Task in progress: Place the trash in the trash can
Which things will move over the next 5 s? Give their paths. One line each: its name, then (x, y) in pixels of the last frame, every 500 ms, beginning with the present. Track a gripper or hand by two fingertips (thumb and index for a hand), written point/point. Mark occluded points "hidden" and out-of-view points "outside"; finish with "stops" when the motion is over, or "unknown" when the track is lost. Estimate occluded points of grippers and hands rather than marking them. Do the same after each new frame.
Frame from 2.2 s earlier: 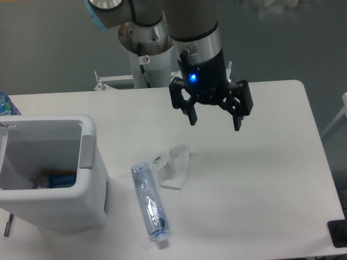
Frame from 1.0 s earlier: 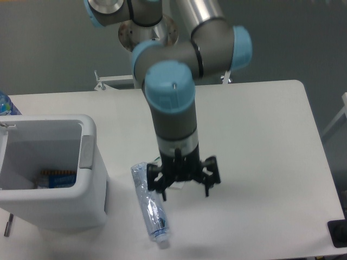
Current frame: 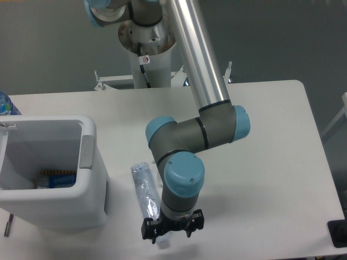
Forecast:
clear plastic bottle: (150, 201) (150, 201) (150, 201) (150, 201) (153, 201) (161, 201) (167, 202) (189, 202) (185, 181) (138, 156) (84, 145)
white plastic wrapper: (173, 167) (173, 167) (173, 167) (173, 167) (179, 164) (191, 158) (191, 158) hidden hidden (191, 158) (191, 158)
gripper: (188, 236)/(155, 242) (182, 237)/(150, 243) (179, 238)/(148, 245) (175, 239)/(150, 244) (173, 240)/(155, 243) (167, 239)/(159, 241) (171, 242)/(163, 243) (213, 247)/(203, 250) (212, 222)/(199, 224) (157, 191)/(141, 190) (70, 172)/(53, 169)

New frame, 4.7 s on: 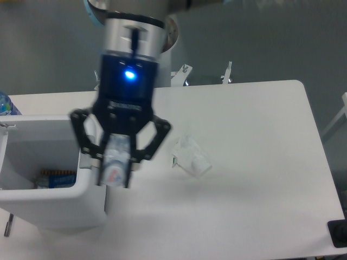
clear plastic bottle: (118, 147) (68, 144) (42, 147) (36, 156) (31, 167) (41, 168) stops
dark slim pen: (9, 224) (9, 224) (9, 224) (9, 224) (9, 224) (9, 224) (9, 224) (9, 224) (10, 225) (9, 232) (8, 235)
human hand: outside outside outside outside outside outside outside outside (0, 251)/(5, 230) (0, 250)/(8, 242) outside
gripper: (123, 183)/(106, 182) (49, 171)/(33, 168) (28, 181)/(11, 177) (23, 197)/(6, 193) (8, 207)/outside (30, 209)/outside (73, 202)/(19, 193) (193, 177)/(152, 185) (217, 162)/(185, 173) (212, 160)/(183, 167) (210, 157)/(183, 164)

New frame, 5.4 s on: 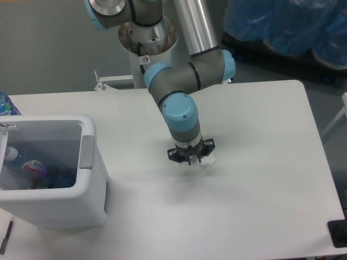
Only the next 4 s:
white plastic wrapper: (197, 153) (206, 155) (214, 170) (202, 176) (143, 166) (91, 165) (80, 171) (70, 178) (64, 181)
gripper: (198, 161)/(192, 162) (198, 163)/(198, 163) (208, 179)/(208, 179) (204, 175)/(204, 175) (133, 159)/(133, 159) (46, 154)/(46, 154) (11, 161)/(4, 159) (50, 164)/(2, 151) (182, 162)/(137, 163)

